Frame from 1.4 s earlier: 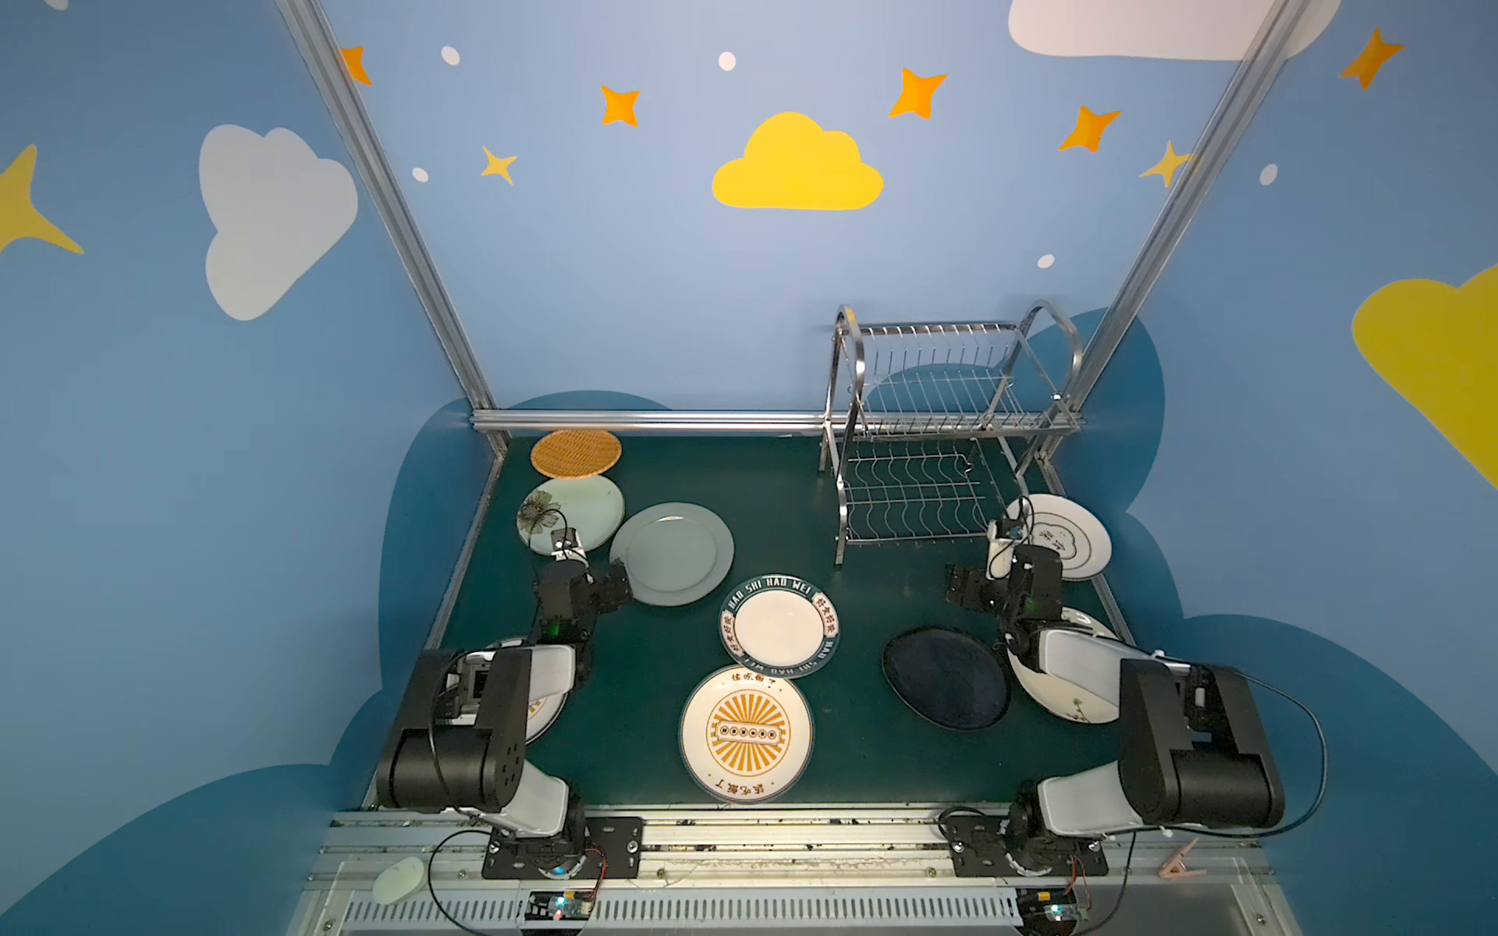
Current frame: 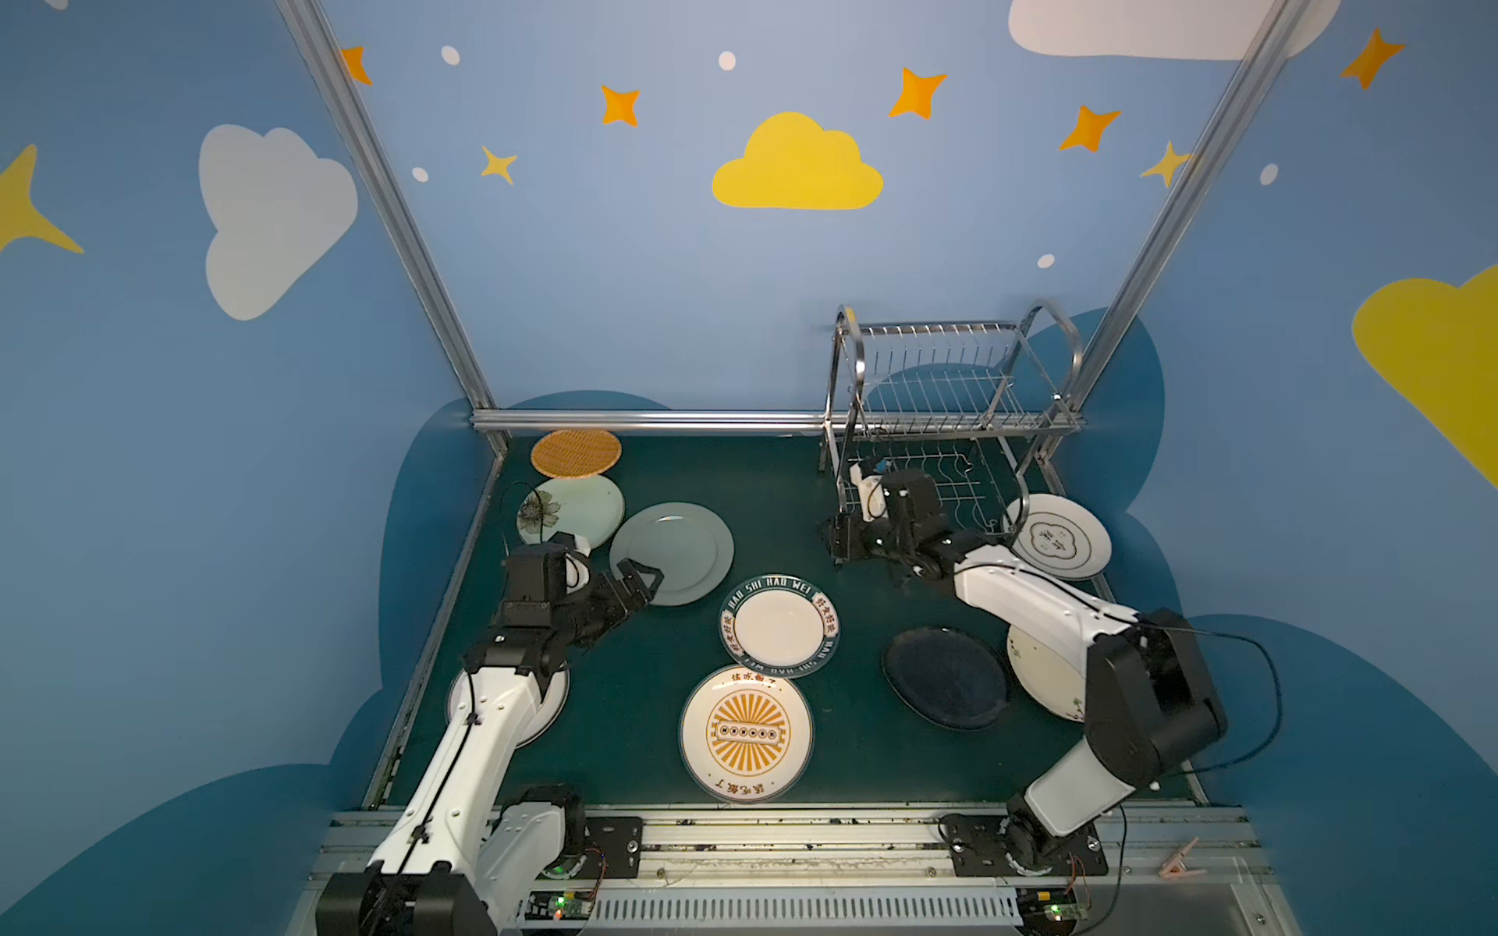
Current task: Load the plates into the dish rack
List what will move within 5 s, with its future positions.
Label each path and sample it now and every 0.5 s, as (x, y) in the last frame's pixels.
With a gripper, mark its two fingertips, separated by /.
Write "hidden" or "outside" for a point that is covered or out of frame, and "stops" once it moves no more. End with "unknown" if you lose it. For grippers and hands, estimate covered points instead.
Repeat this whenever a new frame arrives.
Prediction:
metal dish rack: (939, 431) (934, 426) (934, 426) (918, 424) (892, 426) (867, 429) (852, 431) stops
robot's left gripper: (622, 600)/(662, 570) (633, 593)/(671, 566) (634, 593)/(672, 566) (631, 592)/(670, 565) (629, 591)/(668, 563) (628, 590)/(667, 563) (599, 594)/(638, 554) (546, 538)/(567, 485) (558, 490)/(566, 457) (566, 473)/(570, 450) (567, 467)/(568, 452)
robot's right gripper: (822, 527)/(857, 523) (825, 506)/(856, 504) (832, 515)/(843, 514) (810, 513)/(815, 512) (779, 521)/(784, 521) (742, 524)/(754, 523) (730, 518)/(776, 509) (773, 544)/(822, 525) (812, 570)/(861, 548) (828, 572)/(876, 553) (831, 571)/(880, 553)

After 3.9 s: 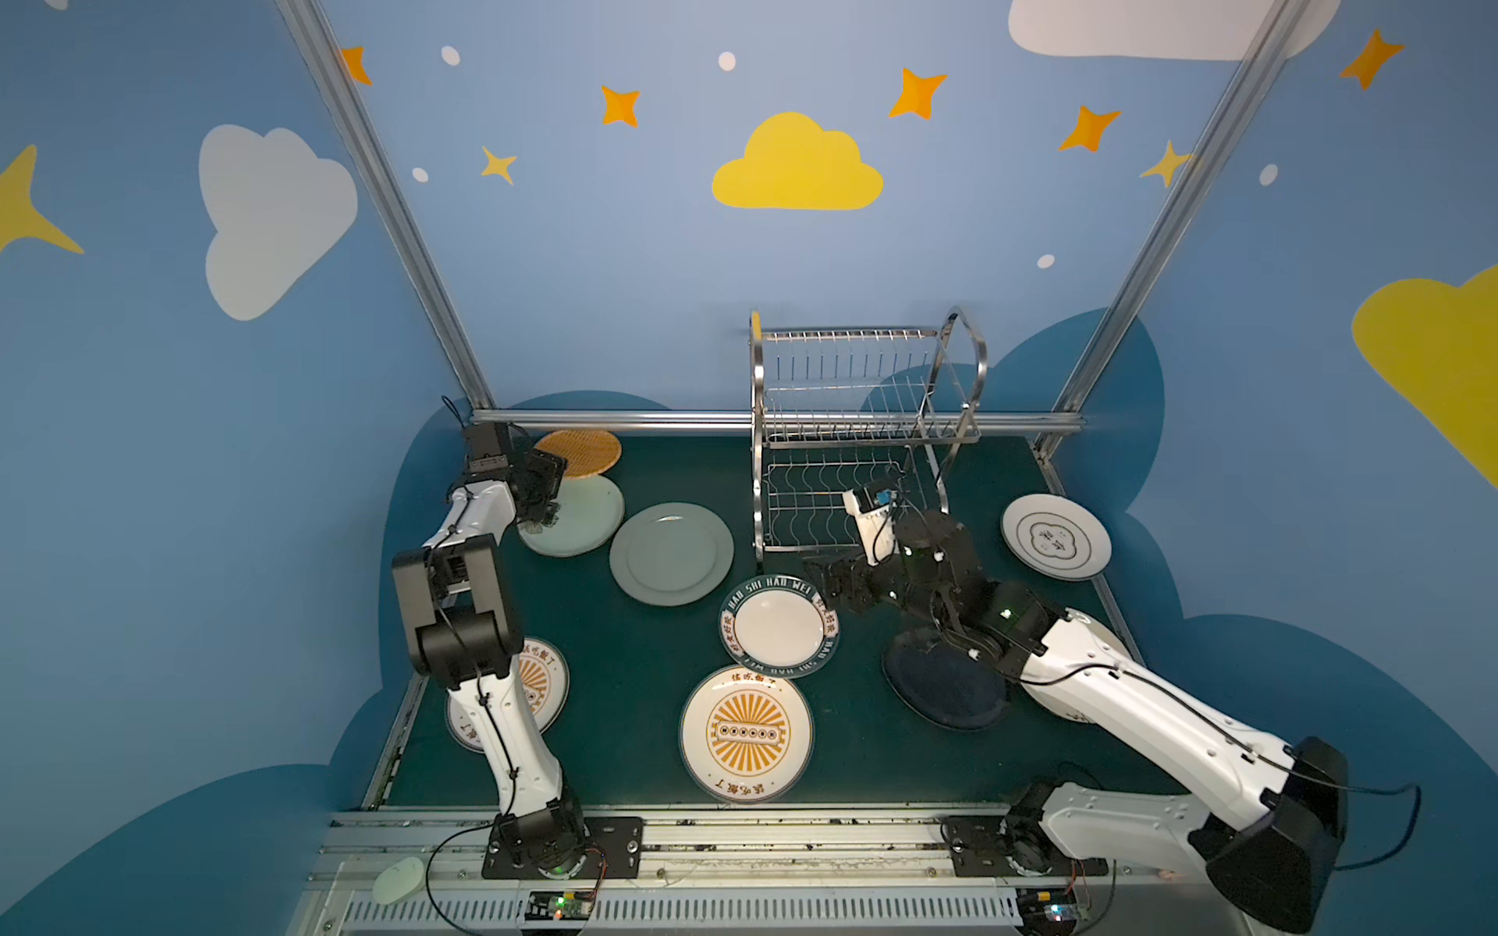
orange woven plate: (576, 452) (576, 452) (576, 452) (574, 452) (572, 452) (572, 452) (587, 464) (671, 510) (779, 554) (807, 553) (812, 552)
robot's left gripper: (554, 493)/(564, 457) (565, 477)/(570, 451) (568, 472)/(569, 454) (565, 462)/(565, 454) (565, 461)/(565, 459) (562, 465)/(562, 463) (563, 476)/(562, 474) (671, 542)/(672, 541) (763, 570)/(764, 569) (778, 559)/(779, 557) (774, 562)/(774, 561)
robot's right gripper: (807, 563)/(856, 541) (827, 573)/(875, 552) (831, 572)/(879, 553) (835, 571)/(884, 554) (848, 571)/(899, 556) (862, 570)/(913, 556) (879, 566)/(930, 560) (883, 567)/(929, 576) (884, 564)/(919, 580) (861, 559)/(874, 569) (860, 557)/(864, 561)

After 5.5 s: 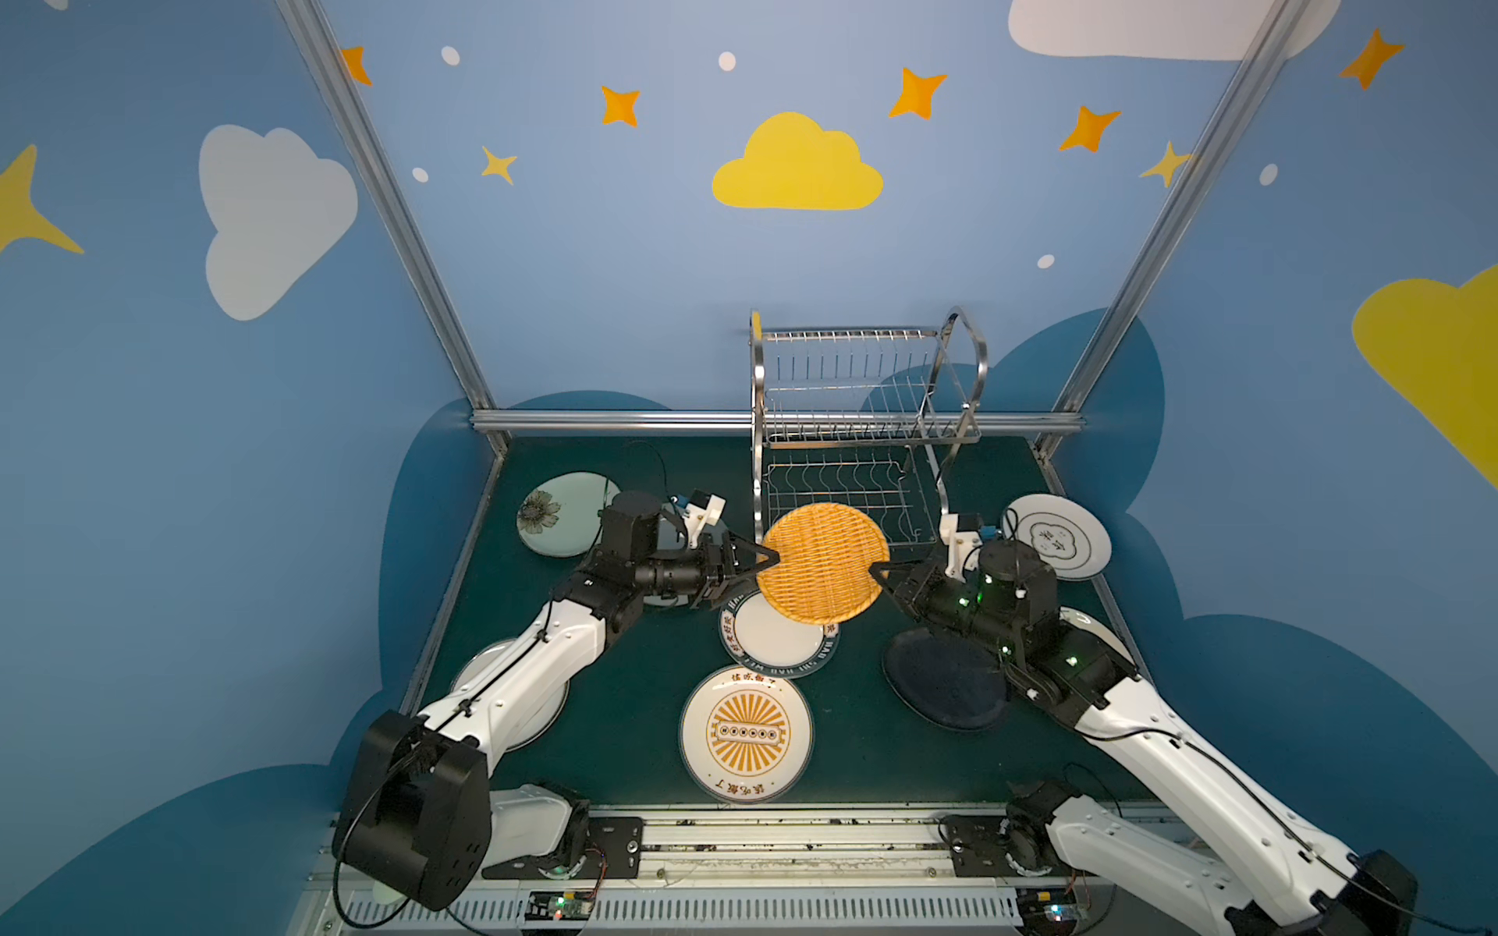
orange woven plate: (822, 564) (826, 515) (884, 389) (935, 336) (948, 349) (948, 355) (943, 361) stops
robot's left gripper: (763, 573)/(780, 553) (695, 528)/(715, 514) (687, 526)/(709, 526) stops
robot's right gripper: (875, 566)/(876, 567) (886, 517)/(887, 517) (938, 393)/(939, 393) (966, 337)/(967, 337) (975, 343)/(976, 343) (976, 346)/(977, 346) (971, 352)/(972, 352) (972, 353)/(973, 353) (967, 356)/(968, 356) stops

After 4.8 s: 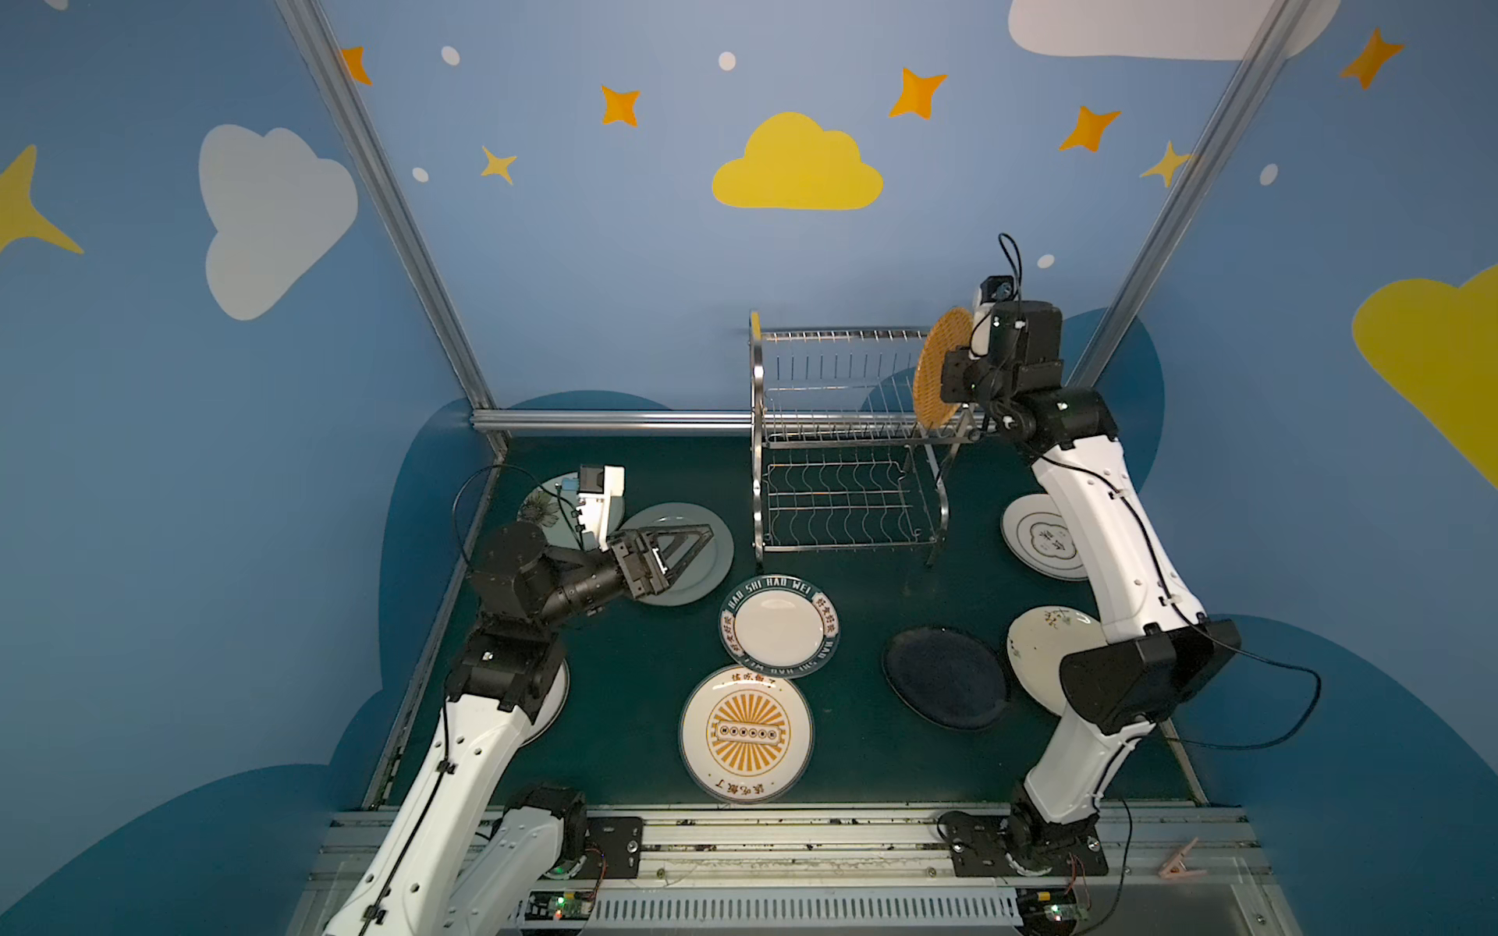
robot's left gripper: (688, 526)/(710, 527) (687, 526)/(710, 527) (686, 525)/(709, 526) (683, 528)/(708, 527) (681, 546)/(717, 542) (592, 602)/(624, 558) (558, 602)/(568, 554) (568, 565)/(571, 536) (570, 551)/(570, 530) (569, 547)/(568, 535) (568, 543)/(567, 542)
robot's right gripper: (958, 356)/(973, 356) (949, 355)/(980, 356) (960, 333)/(1008, 337) (970, 398)/(1024, 402) (899, 563)/(940, 550) (836, 629)/(867, 611) (800, 642)/(826, 622) stops

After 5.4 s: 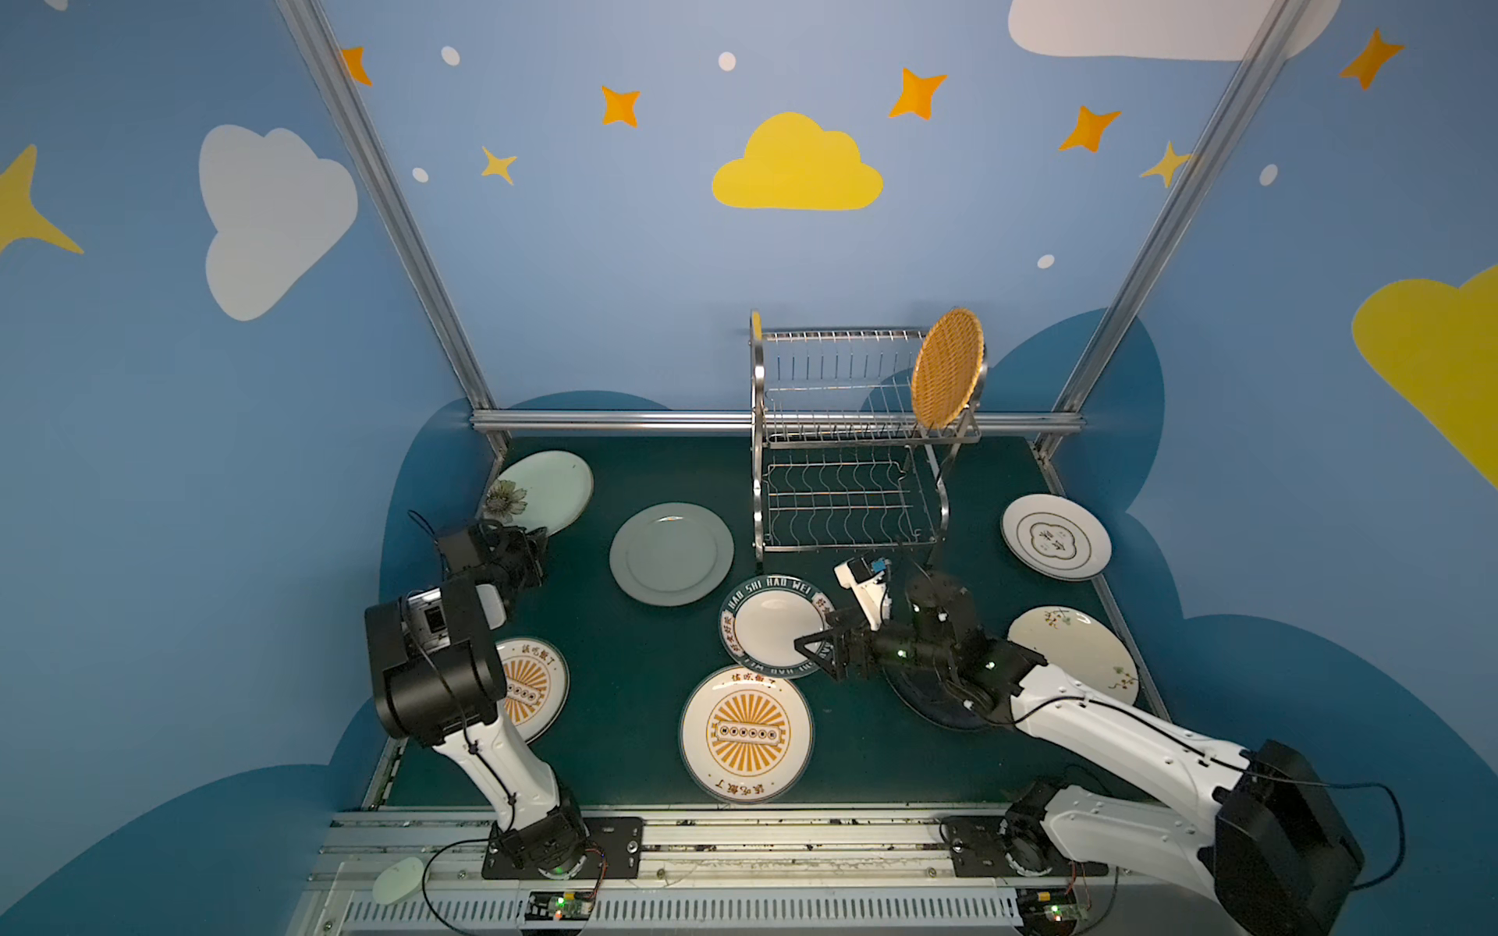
pale green flower plate: (536, 496) (580, 477) (679, 505) (747, 535) (778, 543) (786, 542) (791, 545) (808, 536) (824, 527) (852, 488) (891, 415)
robot's left gripper: (546, 523)/(546, 522) (566, 494)/(566, 493) (651, 545)/(652, 544) (714, 575)/(715, 574) (743, 571)/(743, 570) (746, 574)/(747, 573) (745, 577)/(746, 576) (740, 581)/(747, 570) (682, 565)/(709, 556) (641, 593)/(677, 597) (612, 622)/(661, 613)
robot's right gripper: (798, 644)/(827, 621) (805, 639)/(836, 617) (848, 598)/(882, 597) (874, 549)/(900, 554) (831, 547)/(854, 559) (827, 534)/(840, 542) (830, 533)/(835, 537) (830, 538)/(831, 539) (876, 541)/(877, 541) (919, 444)/(920, 444) (957, 357)/(958, 358)

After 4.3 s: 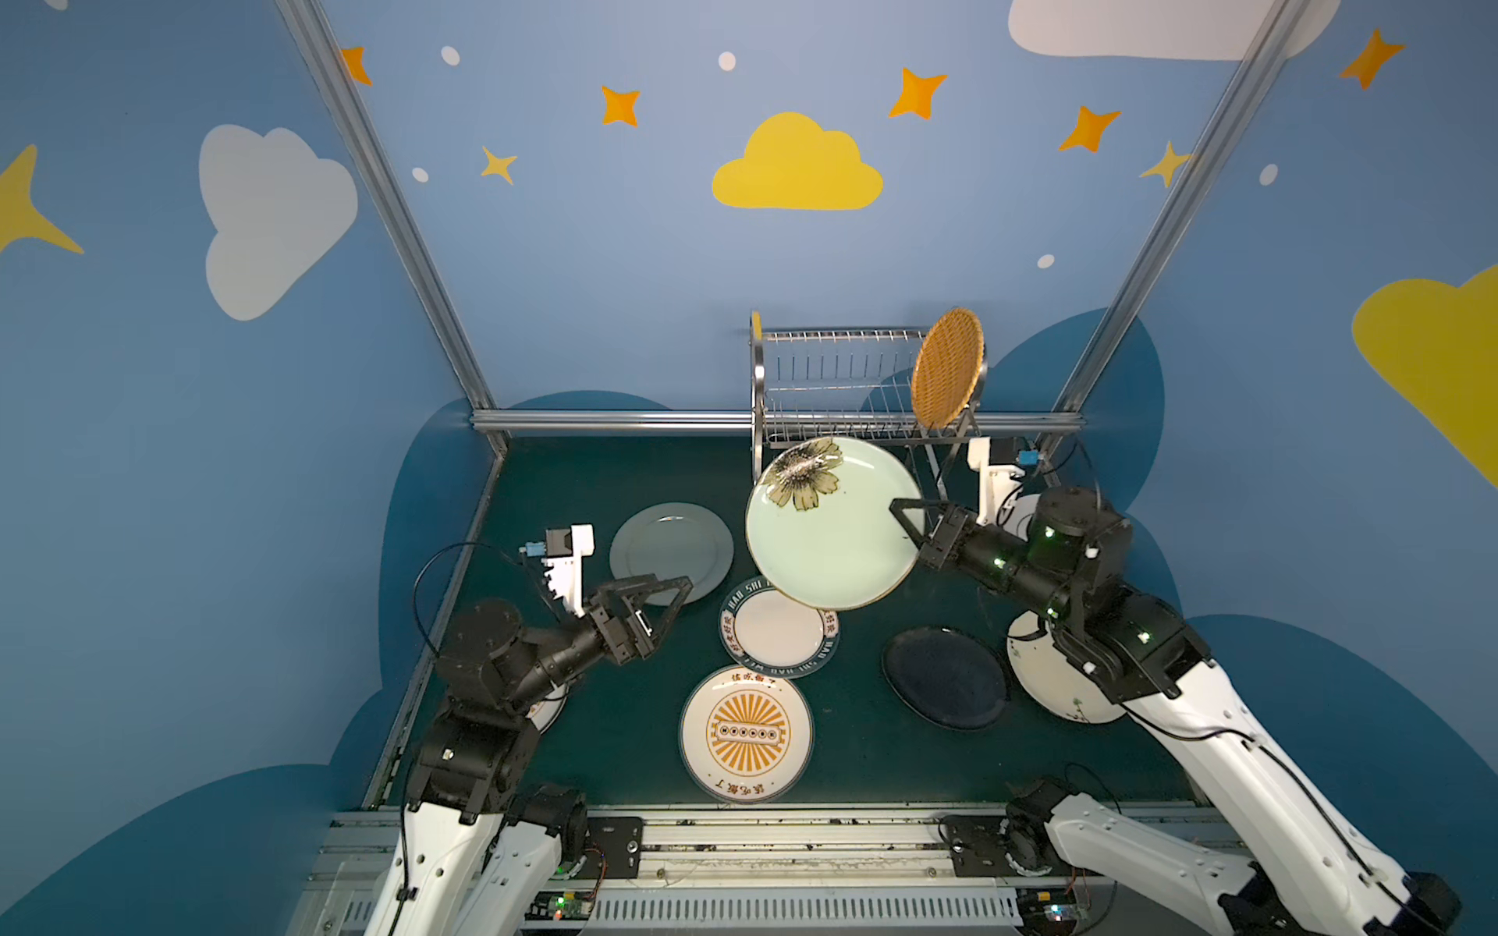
pale green flower plate: (833, 522) (872, 449) (911, 376) (946, 346) (944, 346) (941, 347) (938, 348) (935, 348) (930, 356) stops
robot's left gripper: (658, 573)/(689, 578) (615, 609)/(660, 600) (607, 623)/(656, 617) stops
robot's right gripper: (895, 502)/(896, 502) (944, 390)/(946, 391) (964, 323)/(966, 323) (986, 316)/(989, 316) (983, 317)/(985, 317) (974, 318)/(976, 317) (968, 318)/(970, 318) (961, 315)/(963, 315) (953, 325)/(955, 325) stops

